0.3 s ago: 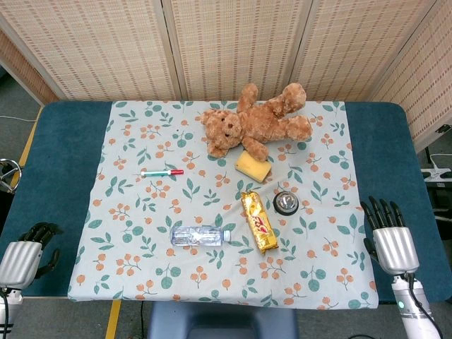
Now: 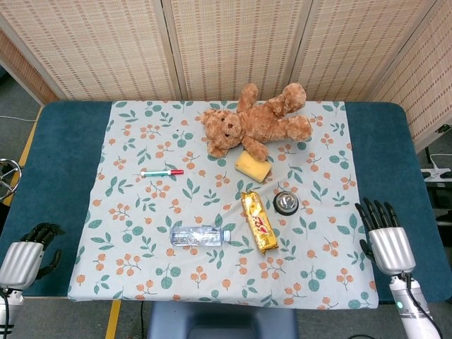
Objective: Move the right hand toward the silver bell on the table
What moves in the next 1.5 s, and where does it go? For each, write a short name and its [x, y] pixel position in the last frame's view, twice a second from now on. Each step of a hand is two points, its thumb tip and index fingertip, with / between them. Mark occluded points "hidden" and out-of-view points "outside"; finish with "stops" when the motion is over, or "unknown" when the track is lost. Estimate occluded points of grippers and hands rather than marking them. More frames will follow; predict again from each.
right robot hand: [362, 241]/[356, 205] [350, 229]/[338, 196] [304, 207]/[290, 179] [277, 207]/[266, 188]

